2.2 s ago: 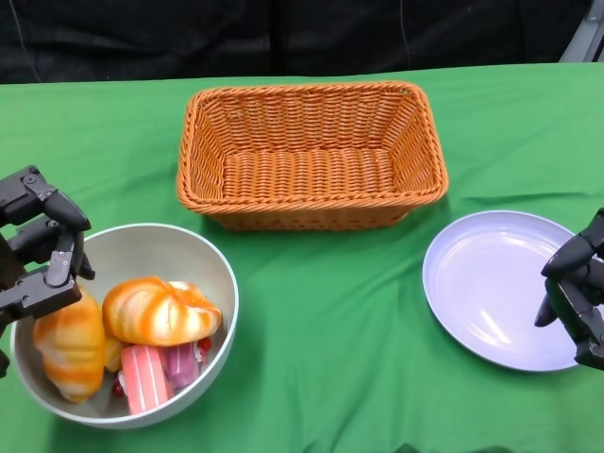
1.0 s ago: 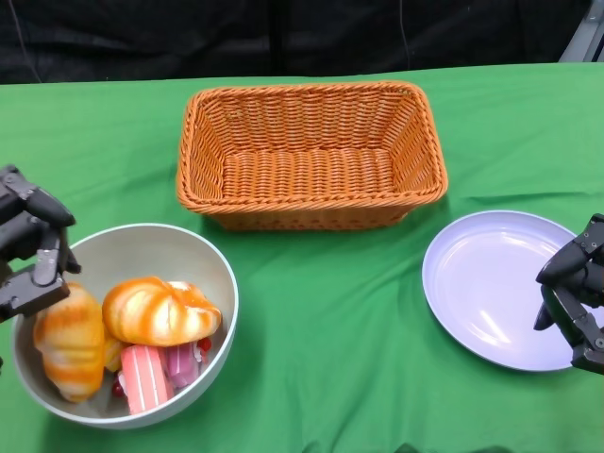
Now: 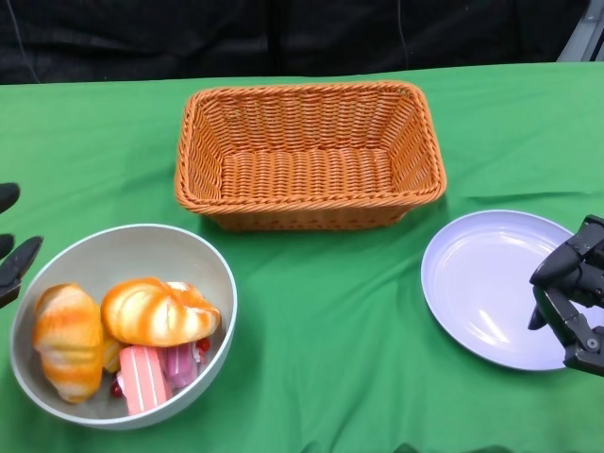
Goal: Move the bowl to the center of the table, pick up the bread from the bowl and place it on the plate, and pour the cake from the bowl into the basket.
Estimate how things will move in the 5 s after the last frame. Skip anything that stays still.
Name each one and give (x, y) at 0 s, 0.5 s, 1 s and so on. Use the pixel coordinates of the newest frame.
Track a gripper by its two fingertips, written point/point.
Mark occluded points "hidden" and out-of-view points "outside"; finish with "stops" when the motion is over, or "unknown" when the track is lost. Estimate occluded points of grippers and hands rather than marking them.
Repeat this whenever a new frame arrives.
grey bowl: (125, 327) (125, 327) (125, 327) (125, 327) (125, 327) (138, 329) (174, 333) (212, 337) (250, 341) (283, 342) (309, 343)
ring-shaped bread: (160, 312) (160, 312) (160, 312) (160, 312) (160, 312) (172, 314) (205, 318) (240, 322) (276, 325) (307, 327) (334, 329)
croissant: (70, 341) (70, 341) (70, 341) (70, 341) (70, 341) (85, 344) (126, 354) (164, 359) (202, 362) (233, 362) (258, 359)
salmon-pink striped cake: (145, 378) (145, 378) (145, 378) (145, 378) (145, 378) (161, 382) (201, 385) (240, 389) (277, 393) (306, 397) (329, 400)
magenta striped cake: (180, 353) (180, 353) (180, 353) (180, 353) (180, 353) (192, 354) (227, 355) (262, 358) (296, 360) (325, 363) (349, 367)
yellow cake: (106, 347) (106, 347) (106, 347) (106, 347) (106, 347) (119, 351) (155, 357) hidden hidden hidden hidden
left gripper: (41, 238)/(18, 190) (32, 235)/(0, 193) (16, 212)/(4, 253) (18, 204)/(17, 266) (32, 207)/(35, 247) (48, 210)/(61, 252) (76, 220)/(96, 265) (111, 225)/(134, 272) (146, 229)/(171, 277) (173, 224)/(200, 273) (196, 218)/(223, 266)
right gripper: (536, 288)/(530, 281) (531, 286)/(526, 279) (521, 291)/(514, 285) (515, 294)/(509, 288) (514, 295)/(507, 289) (513, 296)/(506, 290) (512, 296)/(505, 291) (510, 298)/(503, 293) (508, 301)/(501, 295) (506, 303)/(500, 297) (504, 305)/(498, 298)

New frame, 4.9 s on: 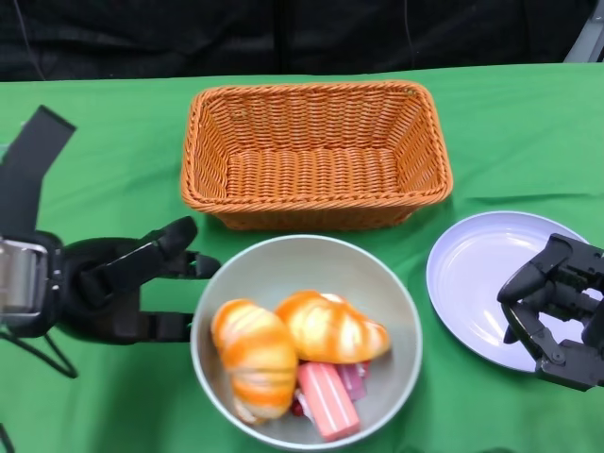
grey bowl: (307, 343) (320, 344) stops
ring-shaped bread: (331, 328) (344, 331) stops
croissant: (256, 360) (268, 358) stops
left gripper: (193, 220)/(221, 268) (207, 212)/(233, 259) (165, 195)/(191, 236) (113, 192)/(126, 177) (73, 203)/(82, 186) (65, 194)/(73, 181) (65, 180)/(71, 170) (81, 192)/(91, 181) (84, 198)/(93, 190) (87, 205)/(97, 198) (91, 210)/(100, 202)
right gripper: (504, 305)/(498, 298) (504, 304)/(498, 298) (504, 304)/(498, 298) (504, 304)/(498, 298) (505, 305)/(499, 299) (482, 310)/(466, 283) (453, 316)/(425, 262) (366, 373)/(324, 277) (326, 397)/(289, 302) (327, 385)/(293, 294) (340, 385)/(305, 300)

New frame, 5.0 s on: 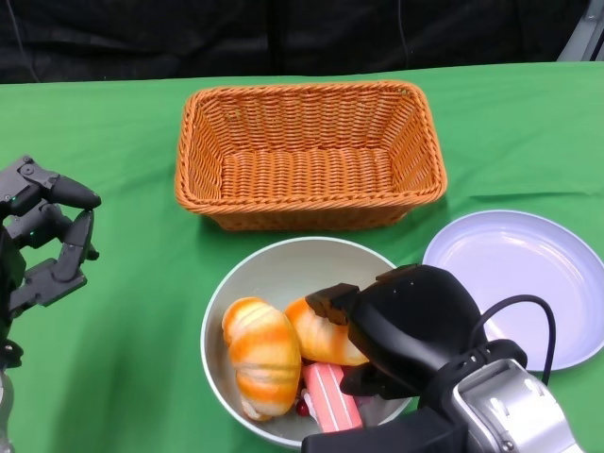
ring-shaped bread: (341, 330) (335, 322) (331, 316) (327, 310) (322, 303) (374, 271) (432, 240) (512, 260) (518, 296) (515, 299) (511, 300)
left gripper: (91, 210)/(100, 202) (94, 217)/(103, 210) (96, 220)/(104, 213) (97, 223)/(106, 216) (98, 226)/(107, 219) (97, 227)/(106, 220) (96, 228)/(104, 222) (88, 227)/(96, 221) stops
right gripper: (340, 385)/(306, 300) (336, 382)/(300, 295) (330, 365)/(296, 288) (323, 348)/(291, 282) (317, 330)/(286, 275) (367, 294)/(345, 236) (423, 260)/(410, 198) (514, 254)/(500, 205) (513, 282)/(509, 243) (513, 289)/(506, 248) (514, 294)/(502, 250)

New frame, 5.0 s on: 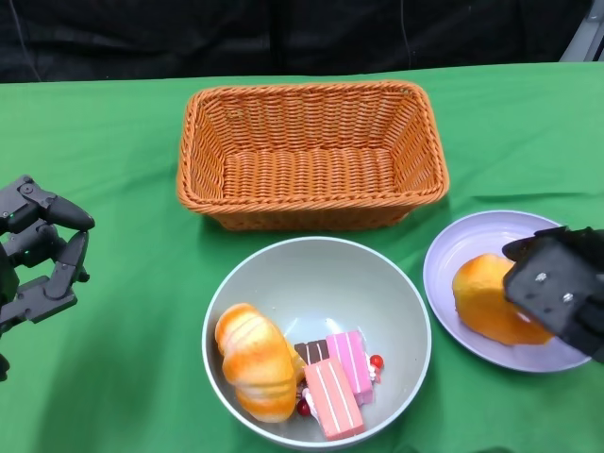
ring-shaped bread: (511, 300) (516, 287) (501, 271) (478, 289) stops
croissant: (257, 362) (257, 362) (257, 362) (257, 362) (257, 362) (257, 362) (257, 362) (257, 362) (255, 363) (246, 366) (239, 366)
left gripper: (85, 231)/(93, 225) (89, 232)/(97, 225) (91, 233)/(98, 227) (93, 234)/(100, 227) (100, 238)/(108, 231) (107, 241)/(114, 234) (109, 242)/(116, 235) stops
right gripper: (514, 294)/(502, 250) (518, 300)/(522, 232) (505, 295)/(510, 207) (449, 289)/(459, 180) (362, 327)/(329, 213) (296, 372)/(237, 271) (283, 396)/(217, 310) (297, 408)/(229, 336) (297, 412)/(228, 339) (288, 423)/(212, 346) (278, 424)/(203, 347)

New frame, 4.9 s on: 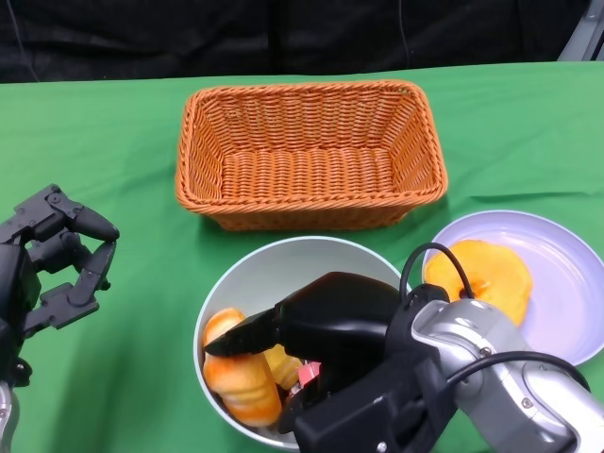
grey bowl: (309, 344) (300, 347) (291, 346) (291, 345) (303, 353) (308, 357) stops
croissant: (242, 367) (234, 363) (234, 360) (243, 348) (256, 341) (278, 324) (305, 302) (340, 279) (400, 252) (461, 224) (509, 241)
salmon-pink striped cake: (325, 399) (311, 403) (299, 405) (296, 401) (299, 409) stops
magenta striped cake: hidden hidden (339, 380) (337, 380) (339, 390) (341, 394) stops
yellow cake: (277, 360) (269, 356) (265, 348) (268, 342) (275, 347) (279, 349) stops
left gripper: (113, 243)/(119, 236) (113, 244)/(119, 237) (113, 245)/(119, 240) (113, 245)/(119, 240) (113, 245)/(118, 239) (111, 245)/(117, 238) (109, 243)/(115, 237) (107, 242)/(114, 236) (105, 242)/(111, 236) (102, 242)/(108, 236) (100, 241)/(105, 235)
right gripper: (280, 427)/(205, 349) (268, 404)/(202, 342) (258, 371)/(209, 333) (270, 351)/(227, 309) (283, 340)/(245, 297) (306, 324)/(274, 278) (336, 303)/(309, 255) (372, 282)/(351, 232) (435, 258)/(422, 207) (497, 234)/(493, 182) (545, 249)/(542, 200)

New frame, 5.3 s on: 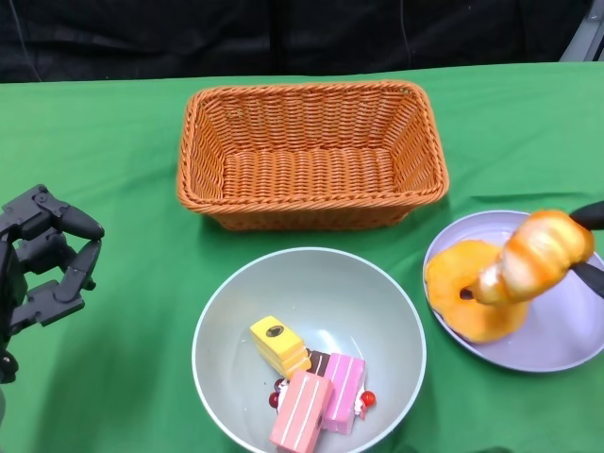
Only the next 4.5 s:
croissant: (536, 258) (573, 265) (599, 277) (579, 283) (559, 290) (547, 295) (548, 296) (544, 290) (550, 286) (557, 306)
right gripper: (571, 264)/(569, 217) (592, 273)/(592, 223) (602, 288)/(602, 234) (591, 292)/(578, 243) (578, 297)/(552, 251) (567, 300)/(532, 253) (564, 299)/(526, 242) (560, 292)/(523, 224) (553, 278)/(520, 200) (557, 274)/(524, 198)

